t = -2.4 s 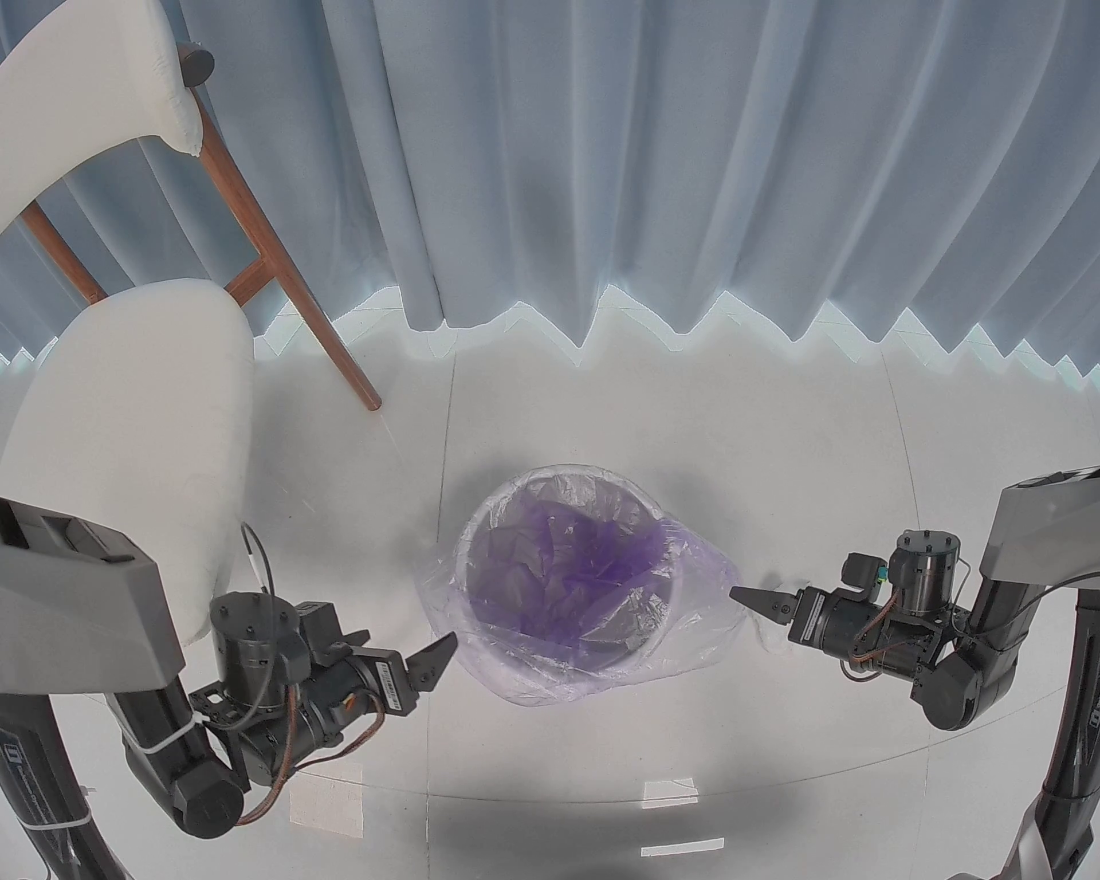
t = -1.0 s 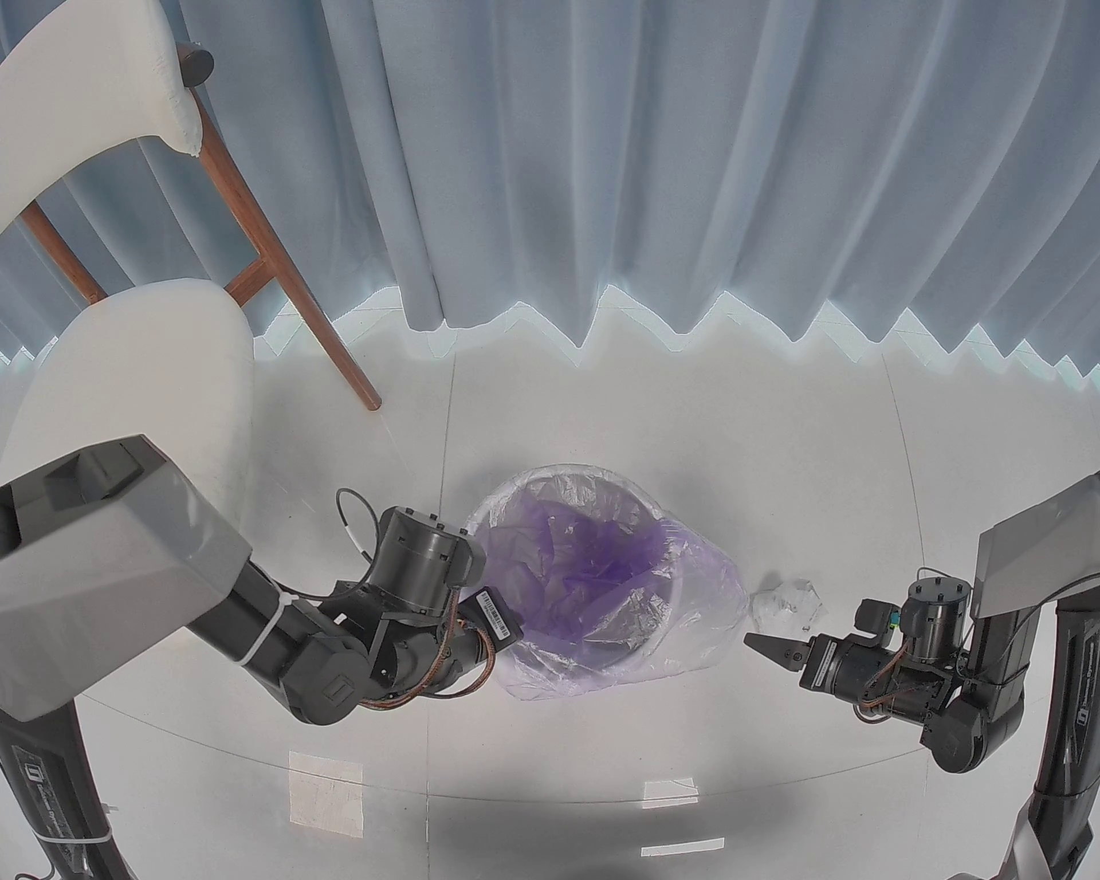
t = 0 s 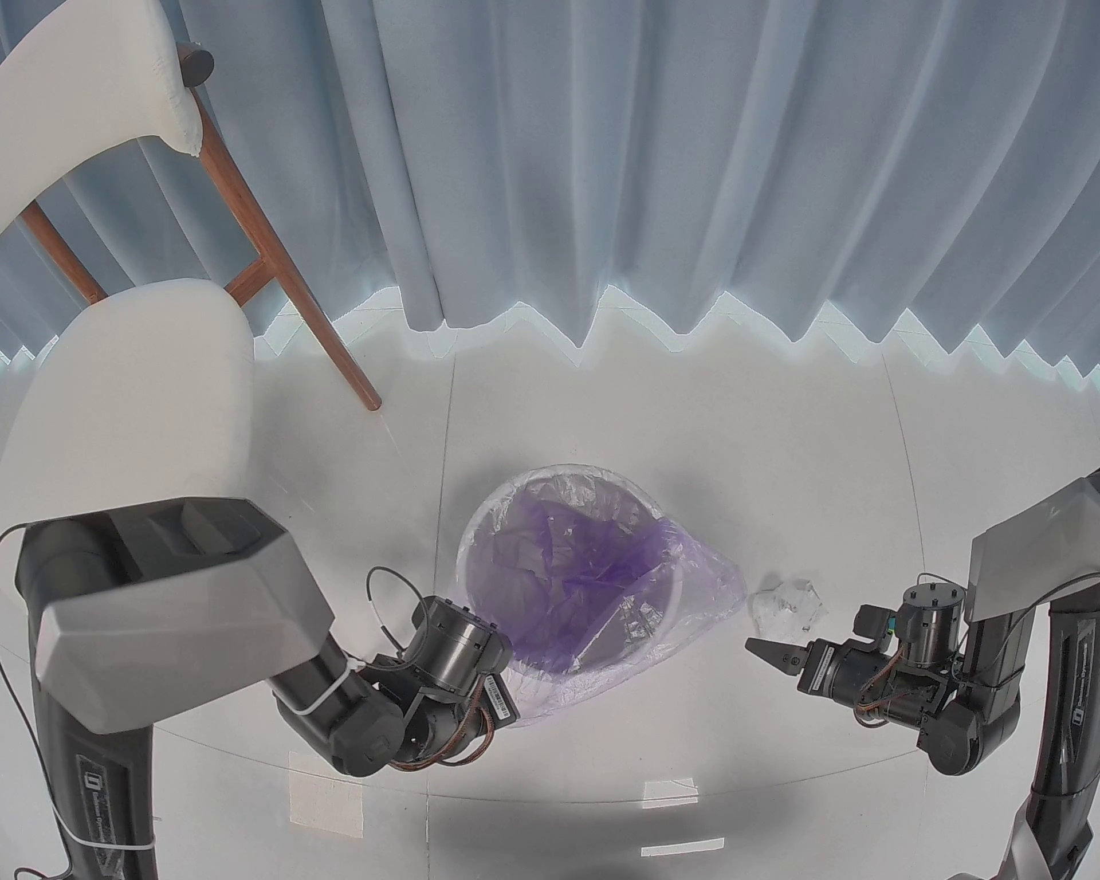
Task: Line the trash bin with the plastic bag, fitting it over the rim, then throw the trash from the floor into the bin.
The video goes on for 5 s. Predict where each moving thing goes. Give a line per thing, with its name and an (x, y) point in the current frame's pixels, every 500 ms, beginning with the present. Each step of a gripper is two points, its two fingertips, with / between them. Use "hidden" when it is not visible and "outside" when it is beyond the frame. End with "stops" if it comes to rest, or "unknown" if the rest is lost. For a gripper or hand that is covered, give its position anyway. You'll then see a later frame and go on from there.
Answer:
white chair with wooden legs: (146, 357) (146, 357) (146, 357) (146, 357) (146, 357) (146, 357) (135, 363) (120, 376) (115, 385) (115, 385) (119, 376)
robot's left gripper: (482, 711)/(486, 710) (478, 686)/(482, 686) (487, 683)/(499, 682) (438, 701)/(523, 697) (426, 700)/(517, 695) (327, 634)/(413, 611) (202, 572)/(269, 525) (190, 578)/(256, 532) (246, 617)/(323, 592) (239, 628)/(319, 620) (208, 635)/(276, 628)
robot's right gripper: (752, 648)/(799, 659) (753, 648)/(802, 659) (749, 649)/(797, 661) (717, 618)/(757, 642) (697, 600)/(731, 625) (706, 630)/(708, 631) (713, 664)/(716, 664) (712, 645)/(716, 645) (693, 641)/(753, 645) (772, 601)/(831, 606) (908, 553)/(955, 569)

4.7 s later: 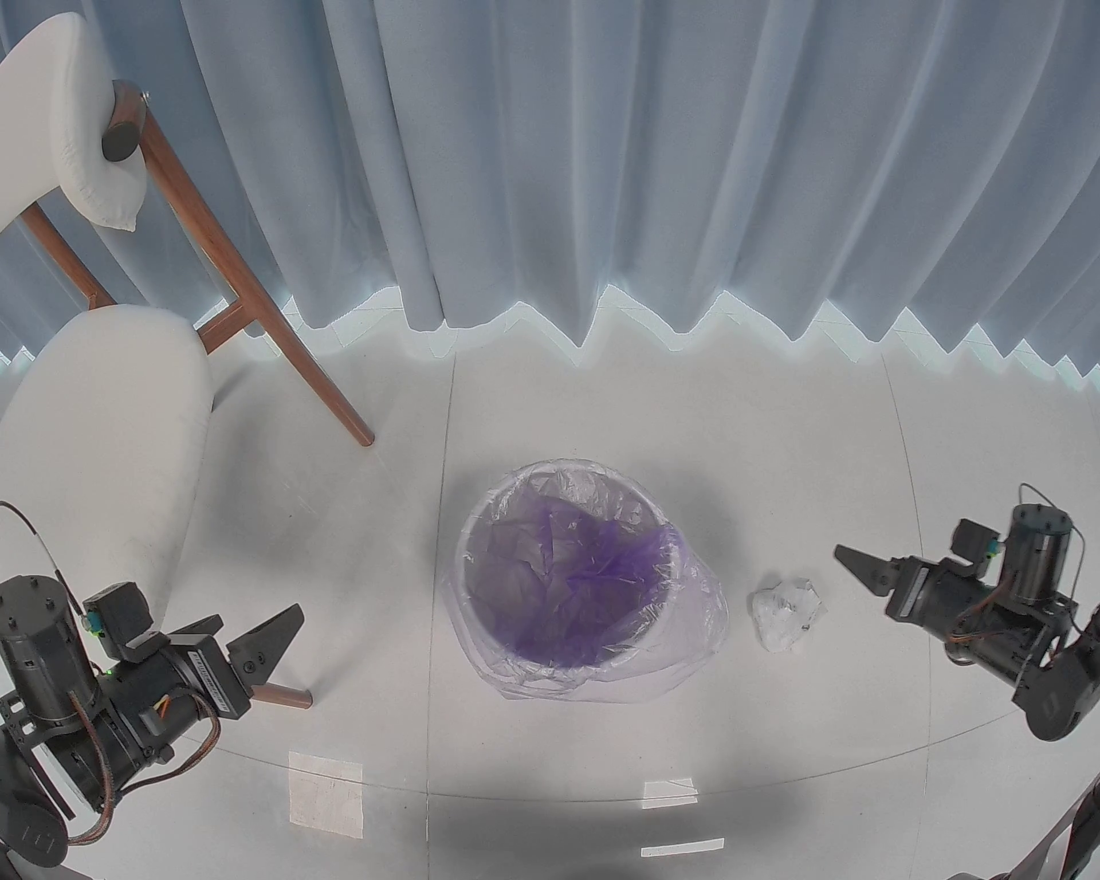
purple plastic bag: (576, 584) (576, 561) (576, 504) (576, 494) (576, 495) (615, 523) (619, 529) (583, 548) (572, 584) (567, 607) (567, 607)
round white trash bin: (567, 572) (567, 549) (566, 488) (566, 478) (566, 480) (607, 509) (610, 516) (574, 533) (564, 572) (560, 596) (560, 596)
crumpled white paper: (786, 612) (784, 595) (779, 548) (777, 541) (777, 543) hidden (811, 572) (786, 574) hidden hidden hidden
white chair with wooden legs: (115, 385) (122, 369) (136, 325) (139, 318) (137, 320) (158, 333) (158, 339) (131, 353) (113, 383) (108, 400) (108, 400)
robot's left gripper: (221, 619)/(298, 614) (206, 639)/(272, 633) (225, 625)/(290, 618) (277, 592)/(350, 574) (251, 580)/(333, 584) (290, 587)/(378, 594) (313, 568)/(401, 569) (306, 568)/(396, 575) (305, 563)/(396, 569) (327, 589)/(420, 602) (329, 606)/(423, 622)
robot's right gripper: (839, 557)/(892, 569) (916, 549)/(962, 566) (890, 530)/(939, 548) (759, 520)/(816, 534) (677, 546)/(747, 554) (690, 532)/(759, 546) (738, 546)/(804, 563) (701, 580)/(771, 589) (677, 577)/(748, 587) (644, 607)/(716, 618) (637, 600)/(668, 605)

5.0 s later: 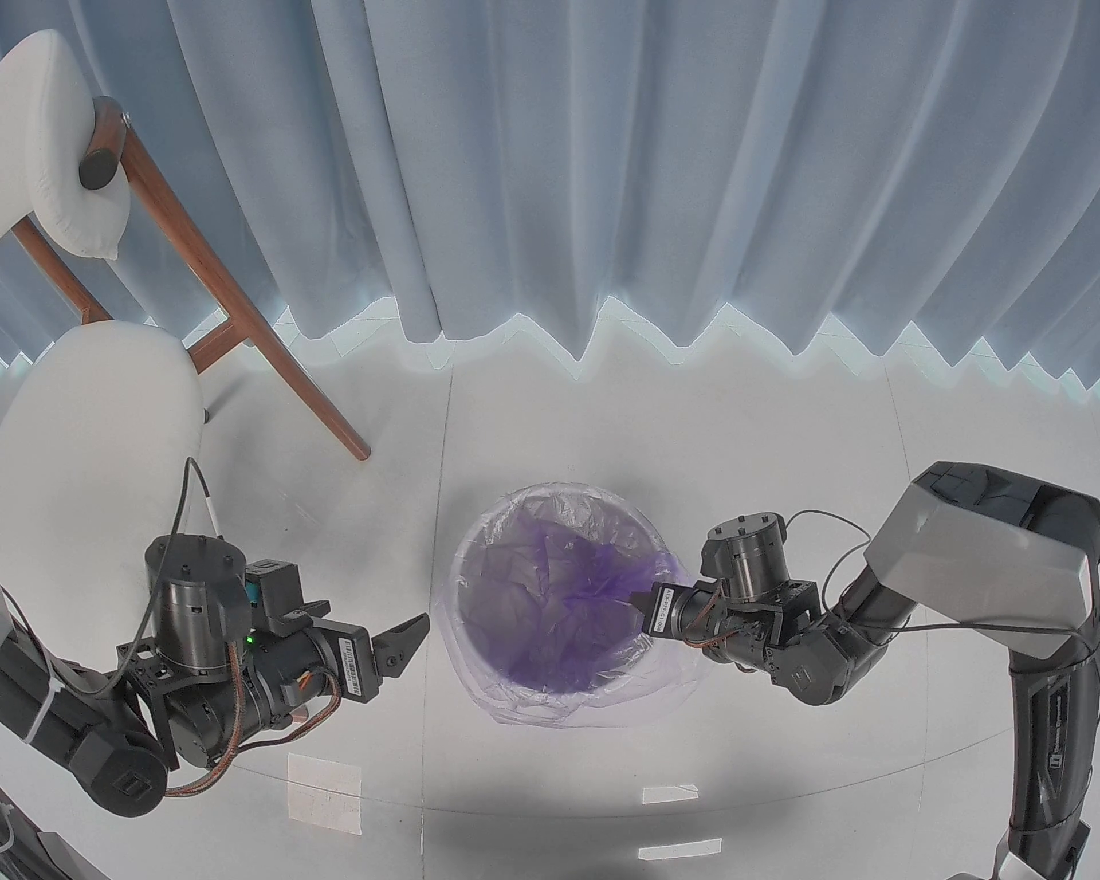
purple plastic bag: (567, 607) (560, 636) (568, 628) (574, 613) (580, 601) stops
round white trash bin: (560, 596) (563, 623) (569, 618) (574, 604) (577, 593) stops
robot's left gripper: (329, 606)/(423, 622) (332, 607)/(425, 623) (334, 613)/(426, 628) (334, 616)/(426, 632) (336, 624)/(428, 639) (365, 685)/(451, 690) (409, 697)/(491, 707) (423, 679)/(502, 685) (433, 683)/(514, 692) (442, 673)/(522, 680) (479, 673)/(483, 673)
robot's right gripper: (637, 600)/(668, 605) (653, 595)/(663, 593) (625, 560)/(633, 554) (615, 531)/(649, 504) (618, 513)/(677, 474) (716, 475)/(777, 460) (789, 439)/(850, 438) (801, 441)/(862, 440) (804, 460)/(864, 457) (805, 470)/(865, 466) (807, 491)/(867, 484)

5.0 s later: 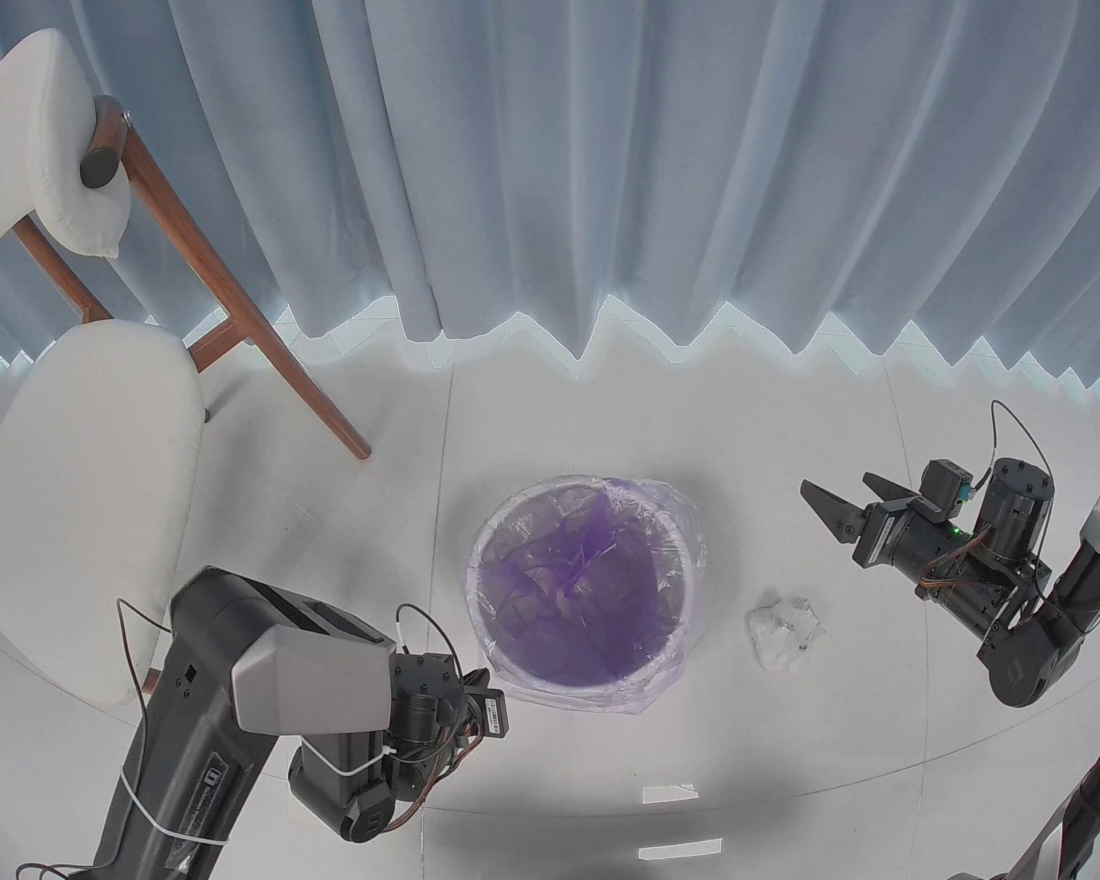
purple plastic bag: (584, 595) (581, 595) (581, 593) (581, 594) (581, 595) (581, 595) (581, 586) (581, 567) (581, 550) (582, 541) (583, 531)
round white trash bin: (581, 588) (581, 588) (581, 588) (581, 588) (581, 588) (581, 588) (581, 579) (581, 560) (581, 543) (581, 534) (581, 524)
crumpled white paper: (784, 633) (784, 633) (784, 633) (784, 633) (784, 633) (784, 633) (783, 626) (782, 611) (780, 598) (779, 590) (777, 583)
white chair with wooden legs: (108, 400) (108, 400) (108, 400) (108, 400) (108, 400) (108, 400) (110, 394) (115, 380) (119, 368) (121, 359) (123, 351)
robot's left gripper: (479, 673)/(483, 673) (468, 703)/(472, 703) (456, 667)/(500, 675) (415, 663)/(498, 679) (365, 596)/(460, 612) (211, 531)/(295, 524) (182, 531)/(258, 516) (176, 527)/(252, 512) (173, 531)/(251, 517) (176, 535)/(255, 520) (168, 537)/(245, 518)
robot's right gripper: (807, 491)/(867, 484) (809, 507)/(869, 499) (811, 522)/(871, 513) (813, 530)/(872, 521) (835, 549)/(893, 543) (861, 565)/(915, 569) (834, 568)/(887, 576) (811, 572)/(861, 581) (798, 580)/(848, 589) (777, 559)/(827, 564) (775, 572)/(800, 574)

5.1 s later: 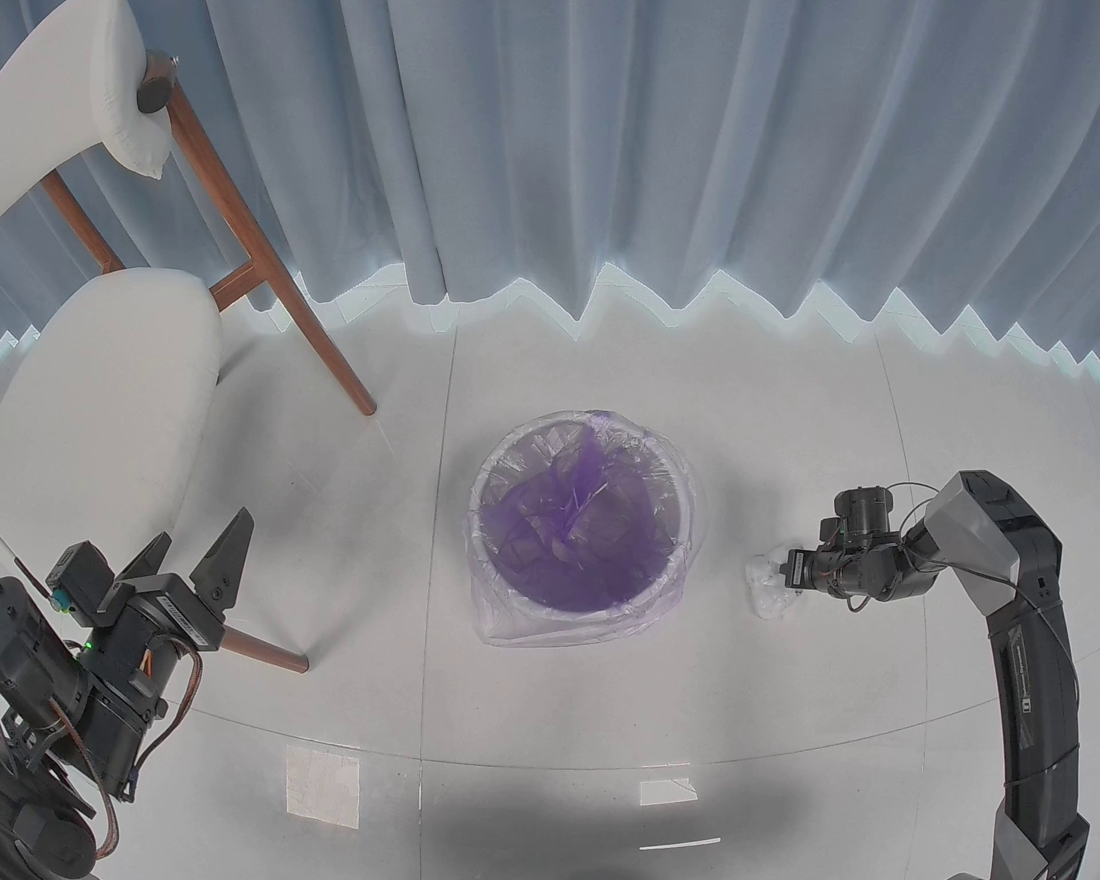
crumpled white paper: (777, 581) (825, 557) (902, 540) (827, 533) (752, 527) (680, 518) (627, 504) (599, 515) (589, 546) stops
robot's left gripper: (167, 538)/(244, 519) (154, 528)/(227, 504) (127, 519)/(193, 489) (86, 546)/(140, 504) (26, 536)/(74, 487) outside/(39, 479) outside/(15, 479) outside/(14, 487) outside/(19, 494) outside/(33, 581) (9, 688)/(73, 703)
robot's right gripper: (786, 572)/(795, 573) (836, 548)/(842, 549) (916, 531)/(922, 532) (933, 552)/(939, 549) (805, 522)/(811, 517) (683, 498)/(690, 493) (638, 486)/(645, 482) (614, 508)/(629, 499) (608, 503)/(679, 465) (851, 388)/(916, 376) (1044, 478)/(1087, 453)

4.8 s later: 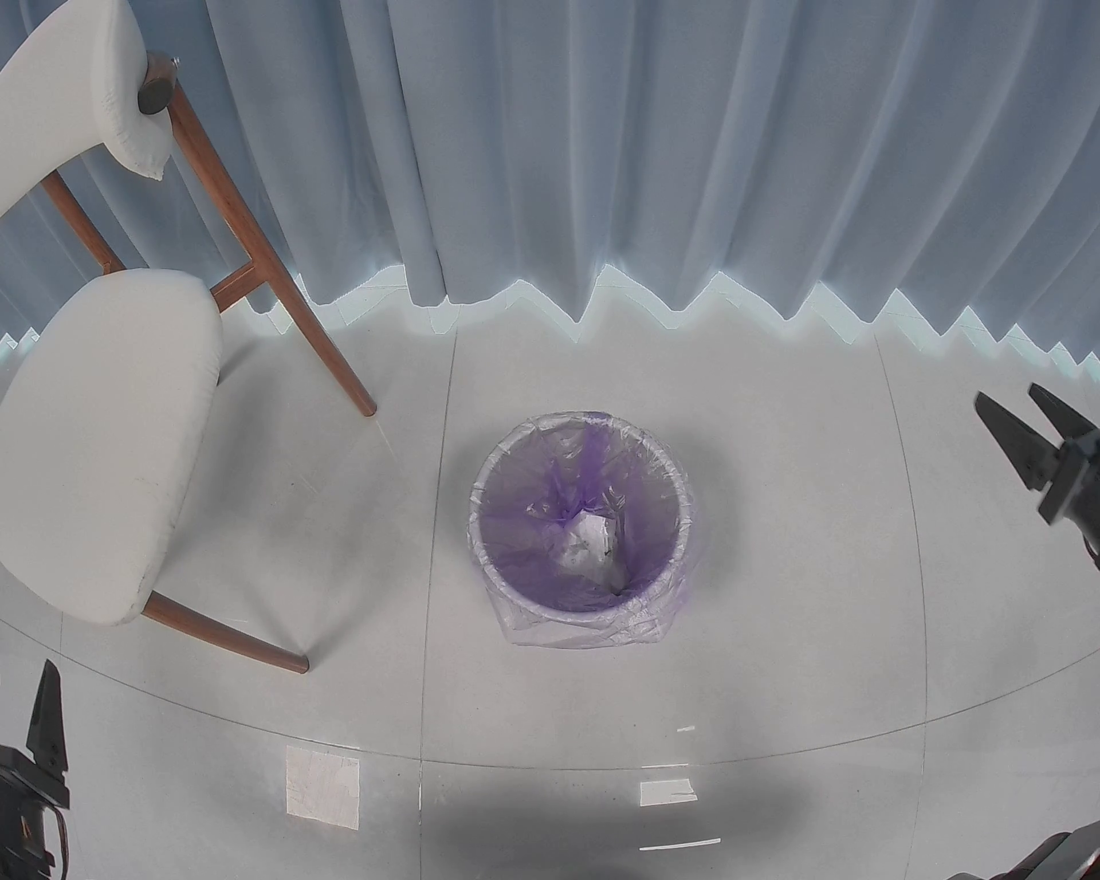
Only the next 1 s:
robot's left gripper: outside/(51, 666) (34, 712)/(112, 752) (53, 740)/(131, 781)
robot's right gripper: (983, 405)/(1035, 397) (1057, 646)/outside (1032, 739)/(1091, 698)

